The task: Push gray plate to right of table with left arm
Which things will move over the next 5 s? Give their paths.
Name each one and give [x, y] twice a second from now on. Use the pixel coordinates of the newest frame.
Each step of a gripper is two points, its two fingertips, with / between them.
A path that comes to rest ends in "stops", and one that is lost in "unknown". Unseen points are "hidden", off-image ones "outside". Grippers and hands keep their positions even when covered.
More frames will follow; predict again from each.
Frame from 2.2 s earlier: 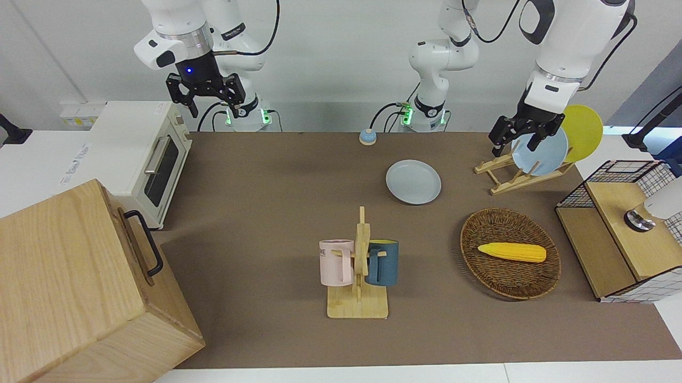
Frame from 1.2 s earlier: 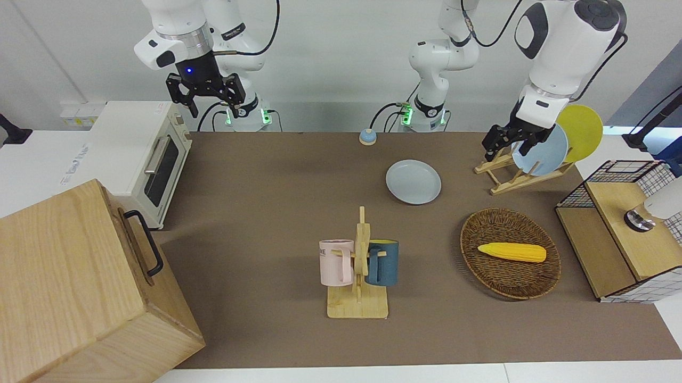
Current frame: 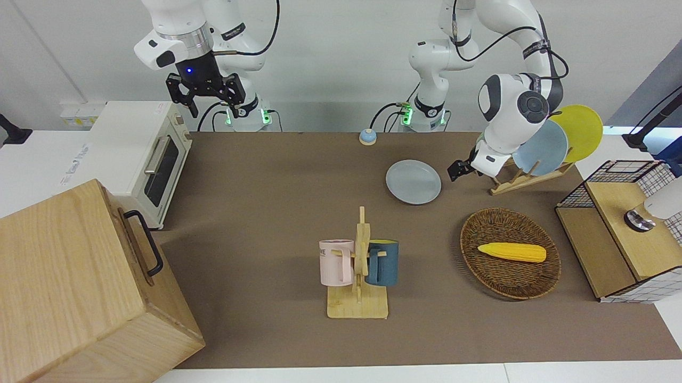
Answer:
gray plate: [413, 182] [413, 182] [413, 182] [413, 182] [412, 182] [409, 183] [408, 182] [409, 182] [397, 180] [384, 178] [371, 177]
robot's left gripper: [453, 178]/[478, 173] [439, 175]/[462, 171] [424, 176]/[445, 172] [425, 176]/[438, 173] [426, 176]/[436, 174] [430, 175]/[433, 175] [432, 175]/[433, 175] [432, 175]/[433, 175] [428, 174]/[429, 174] [411, 171]/[411, 171] [391, 168]/[392, 168]

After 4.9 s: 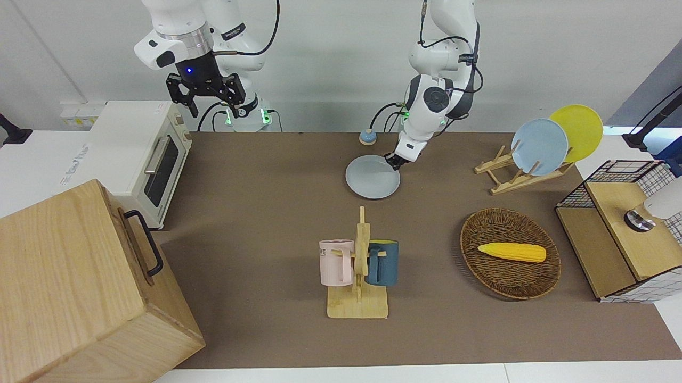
gray plate: [373, 177] [359, 176] [345, 176] [334, 176] [325, 179] [314, 182] [302, 184] [297, 186] stops
robot's left gripper: [394, 168]/[394, 168] [379, 167]/[379, 167] [367, 166]/[367, 166] [356, 167]/[357, 167] [346, 171]/[347, 171] [338, 173]/[339, 173] [325, 175]/[326, 175] [318, 178]/[320, 178] [315, 184]/[332, 181] [330, 172]/[350, 167] [370, 165]/[396, 161]

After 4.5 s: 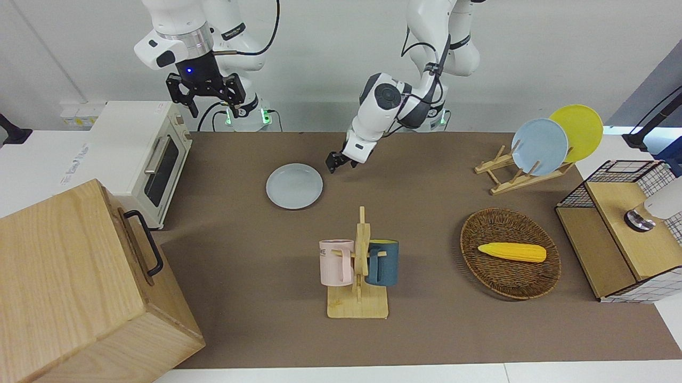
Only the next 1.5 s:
robot's left gripper: [333, 171]/[353, 166] [373, 165]/[399, 161] [433, 172]/[460, 172] [458, 163]/[487, 163]

